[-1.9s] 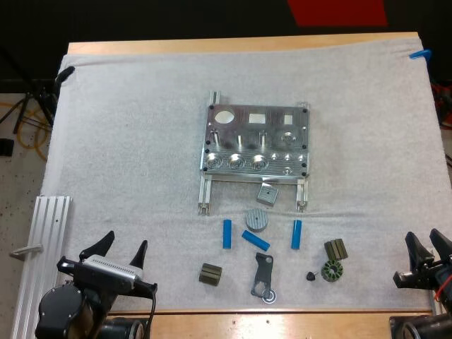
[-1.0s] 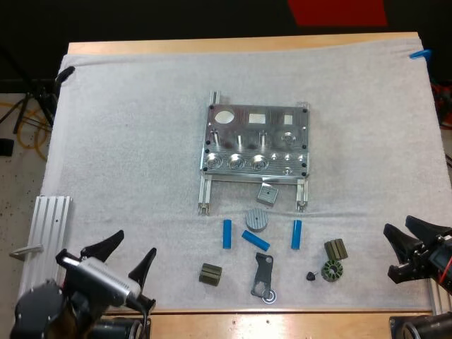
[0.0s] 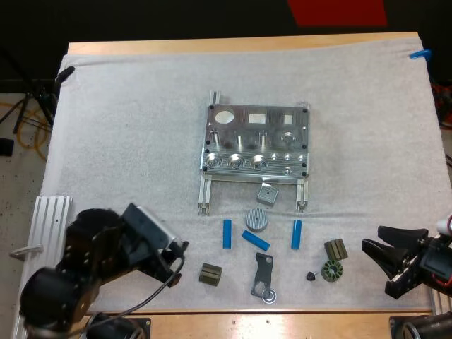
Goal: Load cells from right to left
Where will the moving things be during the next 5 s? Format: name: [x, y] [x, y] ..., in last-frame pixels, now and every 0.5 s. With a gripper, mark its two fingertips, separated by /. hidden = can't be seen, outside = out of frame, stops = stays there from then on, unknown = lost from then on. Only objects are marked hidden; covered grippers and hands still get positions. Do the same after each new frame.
robot's left gripper: [162, 223]/[187, 239] [177, 218]/[202, 229] [186, 207]/[210, 216] [192, 203]/[216, 211] [209, 206]/[234, 215] [217, 221]/[241, 227] [223, 232]/[248, 236] [223, 236]/[247, 239] [232, 236]/[241, 237] [230, 233]/[239, 236] [228, 225]/[236, 231]
robot's right gripper: [364, 244]/[380, 226] [362, 246]/[377, 228] [351, 237]/[365, 218] [351, 233]/[365, 215] stops

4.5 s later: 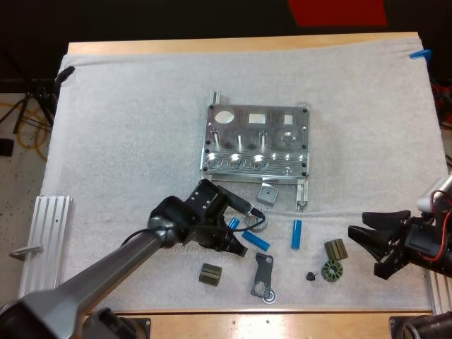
blue cylindrical battery cell: [230, 229] [235, 235] [240, 242] [246, 249] [244, 254] [244, 254] [242, 259] [243, 260] [244, 257] [246, 255] [249, 255]
robot's left gripper: [230, 233]/[239, 236] [228, 225]/[236, 231] [245, 243]/[250, 251] [247, 245]/[251, 254] [245, 249]/[247, 259] [245, 249]/[247, 259] [245, 249]/[248, 260] [243, 254]/[244, 265] [244, 250]/[246, 261] [244, 250]/[246, 261] [242, 238]/[251, 271]
robot's right gripper: [350, 231]/[364, 212] [350, 232]/[363, 213] [322, 244]/[329, 225] [286, 255]/[292, 241] [270, 252]/[277, 242] [252, 258]/[259, 248] [250, 254]/[257, 245] [246, 251]/[253, 243] [248, 255]/[255, 247] stops

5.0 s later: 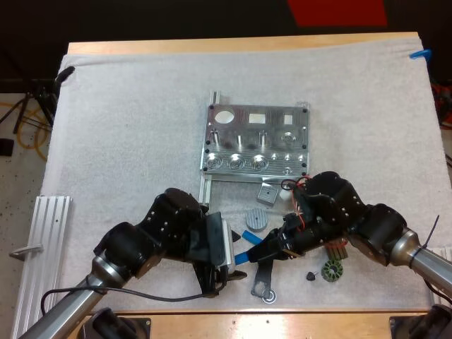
blue cylindrical battery cell: [249, 255] [271, 231] [292, 207] hidden hidden hidden hidden hidden hidden hidden hidden
robot's left gripper: [242, 238]/[251, 271] [234, 231]/[246, 265] [211, 222]/[230, 252] [201, 216]/[224, 242] [176, 201]/[208, 216] [179, 176]/[213, 192] stops
robot's right gripper: [251, 253]/[254, 249] [256, 253]/[259, 247] [291, 217]/[296, 207] [303, 191]/[308, 181] [300, 173]/[304, 162] [306, 160]/[309, 149] [304, 154]/[305, 144] [300, 154]/[300, 143] [301, 156]/[301, 146] stops

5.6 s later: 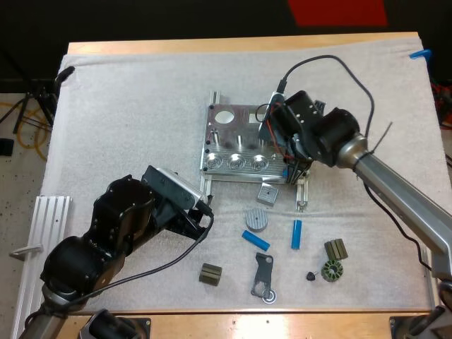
blue cylindrical battery cell: [290, 167] [291, 166] [292, 166] [292, 165] [292, 165] [292, 165] [292, 165] [292, 165] hidden hidden [251, 179]
robot's left gripper: [180, 176]/[214, 193] [180, 176]/[214, 193] [180, 176]/[214, 193] [186, 175]/[218, 195] [222, 163]/[250, 186] [267, 159]/[292, 182] [281, 149]/[305, 170] [285, 153]/[309, 171] [293, 160]/[300, 166] [281, 163]/[288, 171] [252, 175]/[259, 185]
robot's right gripper: [297, 153]/[299, 129] [290, 158]/[292, 134] [294, 171]/[293, 147] [303, 176]/[313, 156] [329, 174]/[345, 157] [337, 172]/[355, 154] [335, 167]/[353, 150] [332, 161]/[351, 144] [332, 161]/[351, 143] [328, 163]/[346, 145] [319, 168]/[336, 150]

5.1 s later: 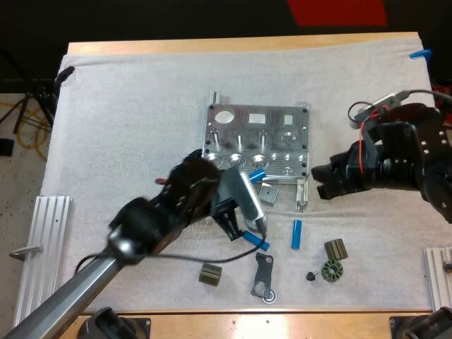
blue cylindrical battery cell: [251, 179] [245, 198] [251, 208] [251, 209] [251, 213] [251, 211] [251, 210] [251, 210] [275, 201] [304, 187] [292, 166]
robot's left gripper: [247, 175]/[254, 185] [238, 193]/[244, 204] [245, 203]/[250, 215] [246, 204]/[251, 216] [246, 208]/[251, 220] [246, 207]/[251, 219] [248, 204]/[253, 216] [248, 204]/[253, 216] [230, 193]/[250, 227] [205, 197]/[236, 218] [207, 188]/[240, 203]
robot's right gripper: [315, 172]/[330, 154] [290, 194]/[300, 178] [276, 200]/[284, 188] [252, 207]/[260, 195] [254, 203]/[258, 198] [253, 208]/[259, 199] [255, 210]/[259, 203] [256, 209]/[259, 203] [276, 203]/[281, 195] [303, 192]/[308, 182] [292, 169]/[296, 159]

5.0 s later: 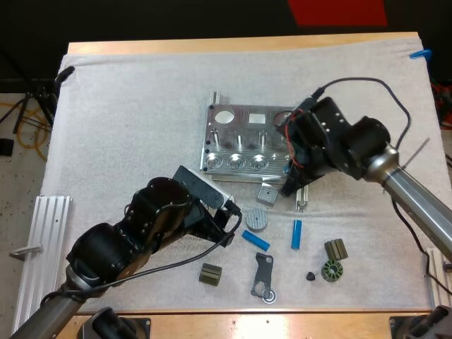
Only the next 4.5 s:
robot's right gripper: [292, 169]/[296, 159] [302, 163]/[305, 153] [307, 154]/[311, 144] [302, 154]/[306, 144] [303, 157]/[306, 148] [303, 156]/[306, 147] [304, 155]/[308, 146] [298, 155]/[306, 139] [299, 143]/[308, 127] [303, 145]/[311, 129]

